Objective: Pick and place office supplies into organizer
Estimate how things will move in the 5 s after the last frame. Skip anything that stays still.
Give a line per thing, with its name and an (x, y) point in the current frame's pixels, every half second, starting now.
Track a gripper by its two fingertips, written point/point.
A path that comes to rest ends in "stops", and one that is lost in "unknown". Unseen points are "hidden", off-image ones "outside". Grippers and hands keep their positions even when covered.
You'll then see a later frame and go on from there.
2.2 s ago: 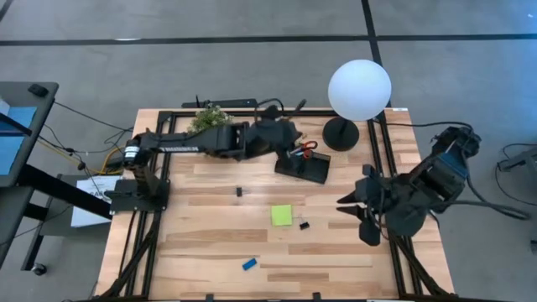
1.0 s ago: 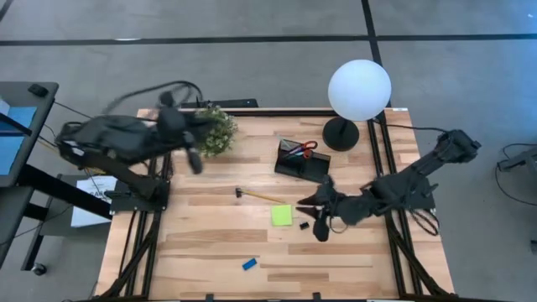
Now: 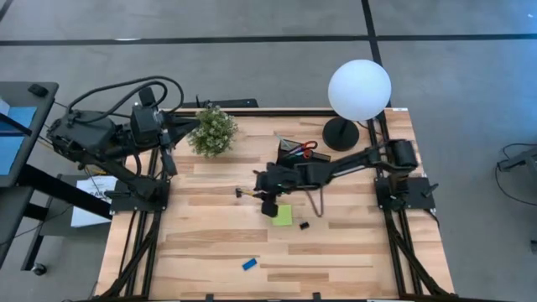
yellow pencil: (263, 197) (263, 197) (263, 196) (264, 196) hidden (284, 126) (284, 127) (284, 137) (279, 137) (275, 135) (283, 136)
robot's right gripper: (253, 196)/(254, 191) (254, 195)/(255, 185) (253, 197)/(255, 188) (254, 198)/(255, 194) (251, 179)/(251, 178) (278, 114)/(278, 114) (281, 120)/(282, 120) (274, 123)/(275, 122) (271, 132)/(273, 130) (273, 134)/(275, 132) (276, 133)/(276, 133)

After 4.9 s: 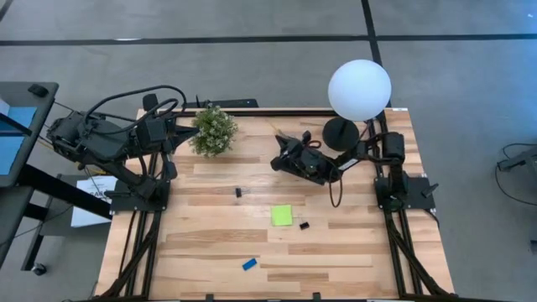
robot's left gripper: (199, 130)/(199, 130) (199, 130)/(199, 130) (204, 119)/(204, 119) (256, 132)/(256, 132) (264, 136)/(264, 136) (262, 127)/(262, 127) (260, 125)/(264, 128) (259, 111)/(265, 115) (263, 117)/(270, 121) (267, 115)/(273, 118) (270, 118)/(275, 120)
robot's right gripper: (276, 135)/(276, 135) (277, 129)/(277, 129) (332, 134)/(332, 134) (349, 161)/(349, 161) stops

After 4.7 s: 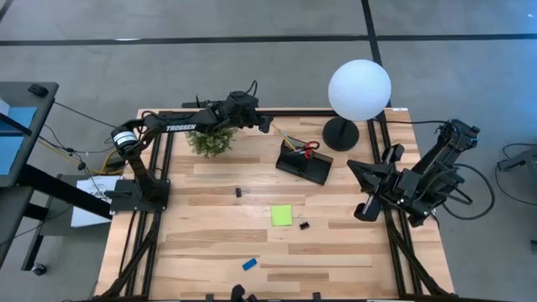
robot's left gripper: (267, 116)/(273, 119) (272, 120)/(277, 122) (279, 118)/(281, 119) (283, 122)/(283, 122) (284, 136)/(285, 137) (284, 132)/(287, 137) (276, 110)/(278, 116) (225, 161)/(228, 167) (225, 182)/(228, 188) (216, 170)/(219, 177) (232, 184)/(236, 193)
robot's right gripper: (349, 161)/(349, 161) (349, 161)/(349, 161) (349, 162)/(349, 162) (348, 162)/(348, 162) (346, 165)/(346, 165) (344, 167)/(344, 167) (350, 178)/(350, 178) (352, 180)/(352, 180) (351, 190)/(351, 190) (357, 163)/(362, 155) (344, 164)/(350, 152)

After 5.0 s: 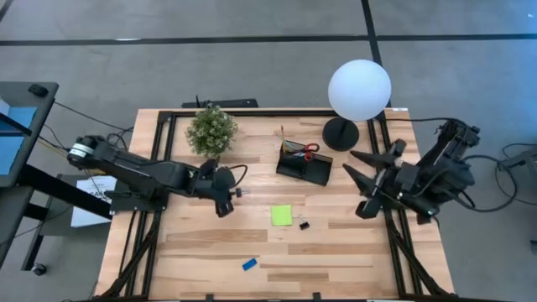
black binder clip: (240, 192) (240, 192) (240, 192) (240, 192) (240, 192) (240, 192) (240, 192) (241, 191) (265, 172) hidden hidden
robot's left gripper: (232, 184)/(236, 193) (240, 178)/(243, 186) (238, 182)/(240, 190) (236, 189)/(236, 198) (235, 186)/(236, 197) (238, 188)/(240, 198) (239, 190)/(242, 200) (238, 191)/(240, 199) (263, 174)/(266, 179) (285, 160)/(288, 167) (297, 163)/(298, 170)
robot's right gripper: (344, 164)/(350, 152) (320, 153)/(322, 138) (286, 199)/(284, 188) (279, 200)/(277, 190) (276, 199)/(274, 190) (275, 199)/(274, 190) (275, 200)/(273, 191) (277, 206)/(275, 196) (273, 206)/(271, 196) (277, 220)/(274, 210) (277, 219)/(274, 210)

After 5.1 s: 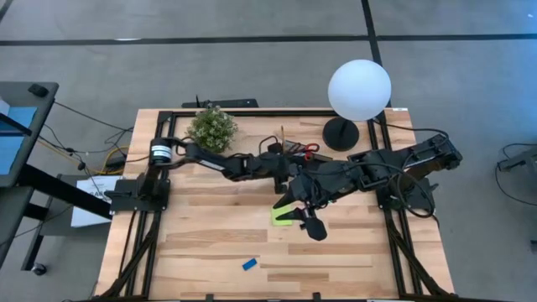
robot's left gripper: (296, 164)/(297, 171) (298, 159)/(300, 169) (297, 191)/(295, 203) (287, 168)/(289, 181) (234, 118)/(240, 132) (208, 102)/(214, 116) (203, 105)/(210, 119) stops
robot's right gripper: (277, 220)/(275, 210) (277, 220)/(275, 210) (305, 232)/(304, 224) (348, 236)/(350, 229) (334, 251)/(338, 246) (312, 239)/(318, 237) (305, 229)/(311, 225) (301, 230)/(313, 224) (300, 231)/(311, 226) stops

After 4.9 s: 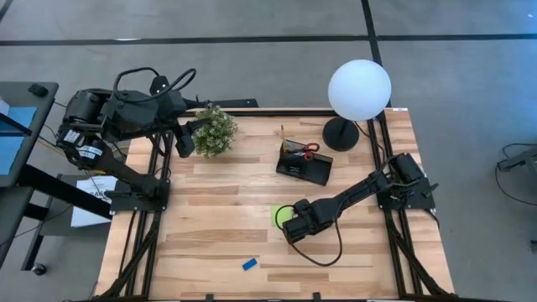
green sticky note pad: (282, 215) (282, 215) (282, 215) (282, 215) (282, 215) (282, 215) (279, 216) (273, 219) (269, 221) stops
robot's right gripper: (298, 229)/(309, 225) (299, 225)/(307, 222) (292, 208)/(299, 206) (289, 169)/(297, 167) (288, 171)/(298, 168) (283, 207)/(289, 200) (287, 216)/(294, 211) (270, 216)/(277, 212) (269, 219)/(276, 215) (271, 218)/(276, 214) (273, 218)/(273, 218)

